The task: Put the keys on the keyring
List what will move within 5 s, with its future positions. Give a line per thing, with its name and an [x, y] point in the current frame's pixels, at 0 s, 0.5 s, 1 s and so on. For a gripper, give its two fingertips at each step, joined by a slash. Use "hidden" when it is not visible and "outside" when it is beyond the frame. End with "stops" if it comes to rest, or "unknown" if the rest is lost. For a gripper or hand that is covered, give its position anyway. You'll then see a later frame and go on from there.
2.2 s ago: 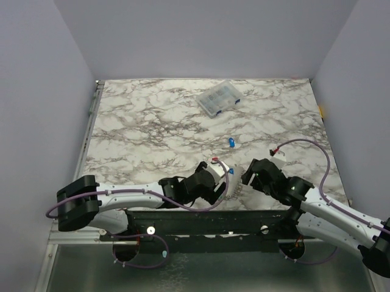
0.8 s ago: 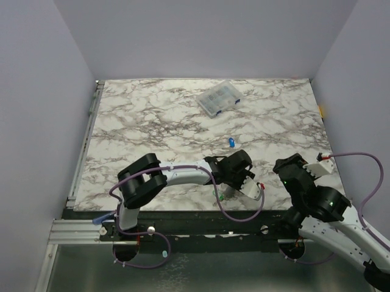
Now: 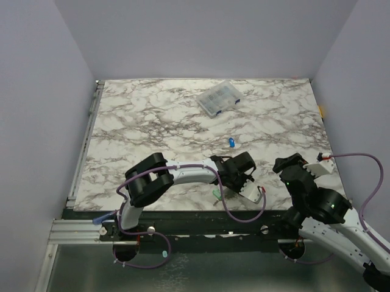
green-tagged key: [217, 196] [219, 196] [219, 196] [219, 196] [221, 196] [223, 196] [223, 196] [224, 197] [226, 197] stops
robot's left gripper: [240, 180]/[236, 186] [242, 181]/[240, 186] [242, 179]/[238, 184] [243, 180]/[241, 185] [243, 182]/[241, 185] [245, 181]/[243, 185] [245, 180]/[244, 184] [246, 180]/[245, 184] [246, 178]/[245, 182] stops

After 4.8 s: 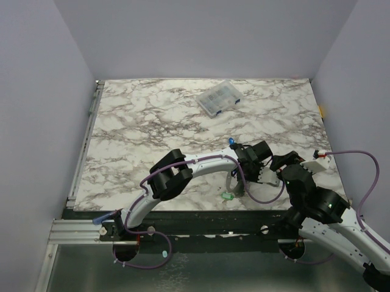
metal key holder with rings: [238, 182] [239, 182] [240, 182] [240, 184] [241, 188] [241, 189] [241, 189] [242, 189] [243, 189] [242, 182] [241, 172]
green-tagged key: [227, 197] [229, 197] [231, 197] [227, 197] [221, 199] [219, 199] [219, 199] [220, 199] [222, 199] [222, 196] [222, 192]
robot's left gripper: [247, 178]/[246, 180] [249, 176]/[249, 180] [254, 176]/[254, 176] [245, 178]/[245, 178] [242, 177]/[242, 177] [239, 172]/[240, 183] [248, 185]/[247, 193] [249, 190]/[248, 196] [251, 193]/[250, 194] [248, 193]/[248, 193] [245, 171]/[245, 171]
robot's right gripper: [275, 156]/[288, 165] [275, 155]/[288, 165] [274, 155]/[287, 165] [275, 153]/[287, 160] [263, 151]/[276, 152] [261, 148]/[276, 150] [282, 145]/[297, 150] [285, 147]/[299, 152] [287, 149]/[301, 154] [287, 149]/[301, 154] [275, 145]/[289, 145]

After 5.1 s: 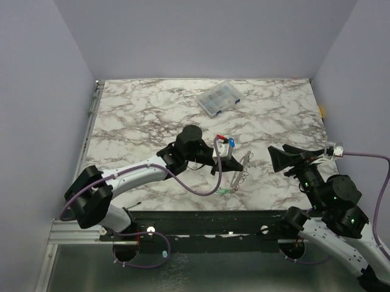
metal key holder with rings: [241, 170] [234, 174] [231, 171] [230, 170] [230, 170] [229, 169] [229, 168] [228, 167] [229, 166] [227, 161] [226, 162]
blue-tagged key: hidden [244, 163] hidden hidden [236, 158] hidden hidden hidden hidden hidden hidden
robot's left gripper: [243, 169]/[243, 169] [234, 168]/[234, 168] [228, 167]/[228, 167] [228, 166]/[228, 166] [228, 166]/[228, 166] [228, 166]/[228, 166] [227, 165]/[227, 165] [226, 155]/[227, 172] [225, 151]/[226, 163] [230, 149]/[233, 165] [233, 162]/[234, 169]
robot's right gripper: [270, 146]/[283, 144] [244, 162]/[250, 152] [235, 172]/[237, 164] [233, 173]/[235, 165] [235, 170]/[236, 165] [232, 168]/[233, 165] [229, 167]/[230, 167] [231, 165]/[231, 165] [231, 161]/[231, 161] [231, 153]/[231, 153] [233, 152]/[233, 152]

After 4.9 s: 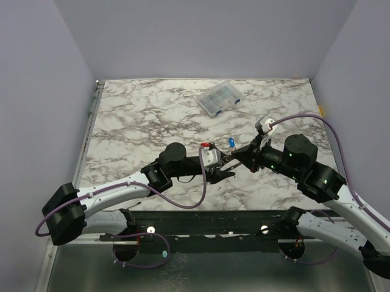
metal key holder with rings: [226, 163] [225, 158] [227, 161] [227, 170] [227, 175] [226, 177] [226, 179] [225, 181] [223, 181] [219, 179] [217, 176]
blue-tagged key: hidden hidden [244, 171] [246, 180] [247, 183] [246, 187] [243, 190] [240, 192] [237, 193] [235, 190] [234, 187]
robot's left gripper: [233, 158]/[235, 172] [231, 156]/[234, 167] [231, 161]/[232, 162] [234, 172]/[234, 174] [233, 176]/[233, 177] [231, 174]/[231, 176] [229, 167]/[229, 169] [227, 169]/[227, 171] [223, 183]/[223, 185] [222, 180]/[222, 181] [221, 177]/[221, 178]
robot's right gripper: [233, 152]/[233, 152] [232, 153]/[232, 153] [234, 156]/[239, 151] [232, 168]/[235, 160] [228, 172]/[228, 170] [227, 174]/[227, 172] [224, 179]/[224, 178] [236, 178]/[238, 168] [235, 170]/[239, 160] [226, 178]/[229, 169] [220, 178]/[223, 173]

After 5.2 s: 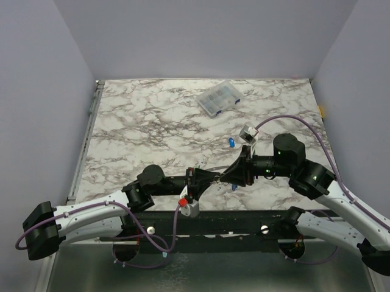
metal key holder with rings: [216, 175] [216, 175] [216, 174] [216, 173] [219, 162] [224, 167] [226, 168] [225, 167] [224, 168] [223, 171] [226, 167]
blue-tagged key: [234, 186] [235, 185] hidden [233, 183] [235, 165] [240, 171] [241, 173] [243, 172] hidden [241, 184] [246, 182]
robot's left gripper: [220, 176]/[220, 177] [220, 176]/[220, 177] [220, 176]/[220, 177] [220, 174]/[220, 175] [221, 161]/[221, 162] [225, 166]/[225, 168] [226, 169]/[226, 171] [226, 166]/[226, 167] [226, 165]/[226, 167] [227, 169]/[227, 173] [222, 151]/[223, 170]
robot's right gripper: [220, 179]/[221, 176] [221, 177]/[221, 177] [224, 177]/[225, 173] [223, 178]/[225, 172] [230, 181]/[234, 166] [232, 175]/[241, 148] [227, 177]/[232, 152] [226, 174]/[229, 159] [224, 169]/[225, 164] [224, 173]/[225, 170] [228, 168]/[229, 165]

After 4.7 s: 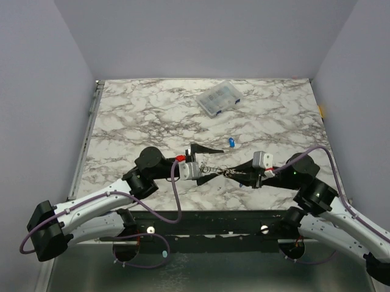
metal key holder with rings: [222, 172] [227, 166] hidden [236, 168] [235, 169] [234, 171] [234, 173] [235, 173] [236, 173] [235, 173] [231, 170]
robot's left gripper: [224, 154]/[226, 173] [227, 151]/[227, 169] [238, 163]/[236, 179] [237, 163]/[236, 174] [234, 164]/[233, 175] [226, 154]/[226, 178] [231, 161]/[230, 181] [237, 166]/[236, 179] [237, 166]/[236, 182] [239, 172]/[239, 179] [235, 171]/[235, 178]
robot's right gripper: [225, 172]/[225, 169] [228, 167]/[229, 164] [234, 170]/[234, 168] [234, 169]/[234, 167] [231, 169]/[231, 166] [236, 173]/[237, 171] [237, 174]/[237, 172] stops

